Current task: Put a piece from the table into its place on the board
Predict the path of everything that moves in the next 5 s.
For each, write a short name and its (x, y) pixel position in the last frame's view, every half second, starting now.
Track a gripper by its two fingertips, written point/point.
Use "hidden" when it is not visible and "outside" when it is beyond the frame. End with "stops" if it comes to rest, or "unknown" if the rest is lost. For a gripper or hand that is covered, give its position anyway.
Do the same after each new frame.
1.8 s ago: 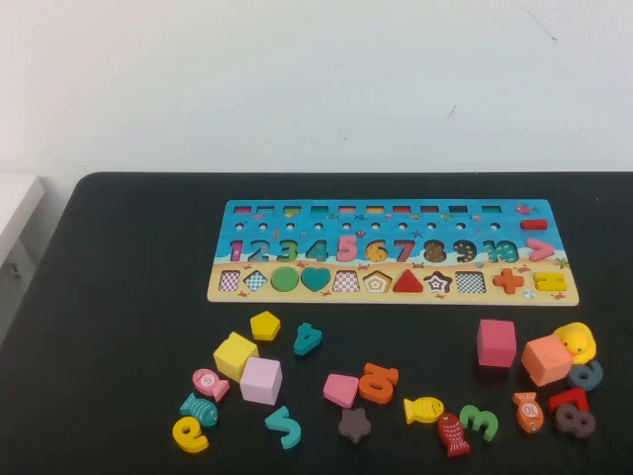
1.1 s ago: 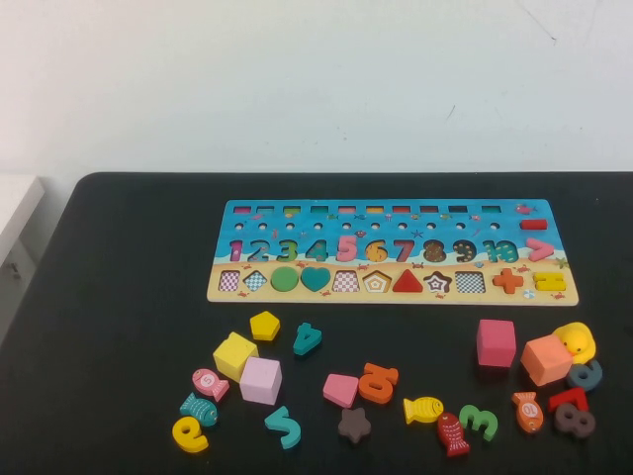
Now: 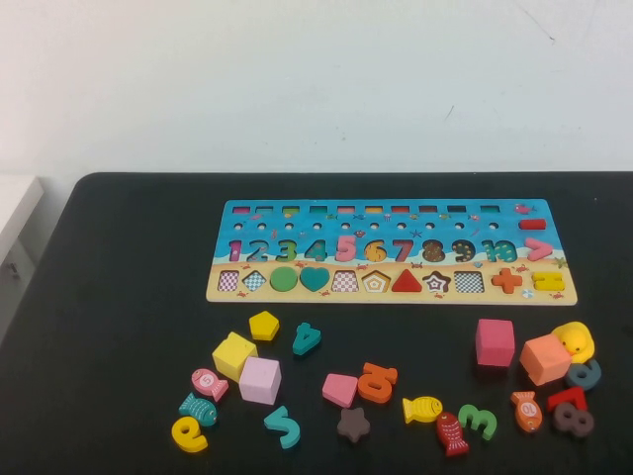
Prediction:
black robot gripper: outside outside outside outside outside outside (51, 360)/(114, 349) (130, 337)/(191, 337) (210, 314)/(268, 325) (231, 316)/(284, 325) (237, 323)/(284, 329)

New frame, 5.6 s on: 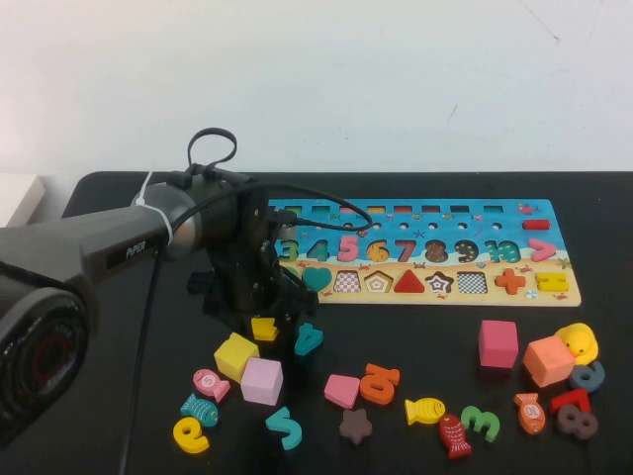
yellow pentagon piece: (265, 327) (298, 311) (330, 296) (363, 281) (371, 274) (376, 275) (377, 280) (378, 280) (380, 280) (390, 278) (387, 277)
black robot gripper: (245, 332)/(284, 332) (279, 314)/(315, 318) (312, 297)/(347, 303) (345, 279)/(378, 288) (354, 272)/(386, 281) (360, 274)/(390, 282) (360, 278)/(390, 287) (361, 278)/(392, 287) (363, 278)/(393, 287) (373, 276)/(403, 286) (371, 275)/(399, 285)

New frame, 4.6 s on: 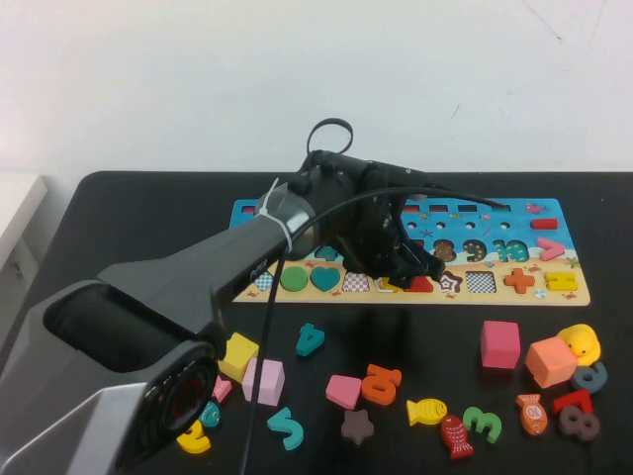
black robot gripper: (375, 276)/(405, 286) (370, 274)/(398, 285) (370, 277)/(397, 289) (370, 278)/(396, 291) (376, 262)/(390, 271) (354, 273)/(364, 277) (355, 282)/(365, 285) (368, 272)/(377, 275) (376, 286)/(384, 289) (383, 300)/(391, 303) (354, 160)/(365, 165)

